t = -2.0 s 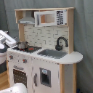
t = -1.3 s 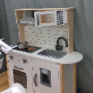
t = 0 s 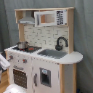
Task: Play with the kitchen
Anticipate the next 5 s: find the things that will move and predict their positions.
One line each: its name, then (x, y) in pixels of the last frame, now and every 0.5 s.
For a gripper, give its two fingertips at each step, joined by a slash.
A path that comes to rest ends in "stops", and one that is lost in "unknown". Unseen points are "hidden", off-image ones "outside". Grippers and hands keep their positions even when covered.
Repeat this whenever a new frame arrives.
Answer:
gripper: (3, 53)/(10, 59) (4, 57)/(10, 64) (5, 60)/(10, 67) (6, 61)/(10, 69) (9, 62)/(12, 70) (12, 63)/(14, 72) (15, 64)/(16, 73) (16, 65)/(17, 73) (18, 65)/(18, 74) (21, 66)/(21, 73) (22, 65)/(22, 72)

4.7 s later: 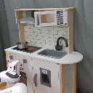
white oven door with window and gray handle: (20, 79) (20, 79) (19, 80) (17, 80) (15, 80) (13, 80) (11, 80) (9, 80) (8, 80) stops
gripper: (22, 65)/(21, 73) (22, 67)/(22, 70) (20, 69)/(20, 69) (17, 70)/(17, 70) (14, 71)/(14, 71) (11, 71)/(11, 71) (9, 72)/(9, 72) (7, 72)/(7, 72) (5, 72)/(5, 73) (5, 69)/(5, 77) outside

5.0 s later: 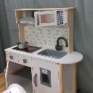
gripper: outside outside outside outside outside outside outside (1, 48)/(4, 56) (5, 48)/(9, 55) (9, 48)/(12, 55) (12, 50)/(14, 57)

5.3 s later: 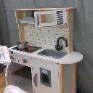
gripper: (13, 52)/(15, 59) (17, 57)/(18, 63) (19, 61)/(20, 67) (20, 65)/(19, 71) (20, 68)/(19, 74) (21, 70)/(20, 75) (22, 70)/(21, 75) (20, 70)/(20, 75) (18, 71)/(18, 76) (19, 73)/(18, 78) (19, 76)/(19, 76)

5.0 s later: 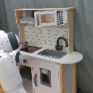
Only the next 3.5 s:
gripper: (19, 76)/(19, 76) (18, 79)/(18, 79) (17, 80)/(17, 80) (15, 81)/(15, 81) (14, 80)/(14, 80) (13, 80)/(13, 80) (11, 79)/(11, 79) (10, 79)/(10, 79)

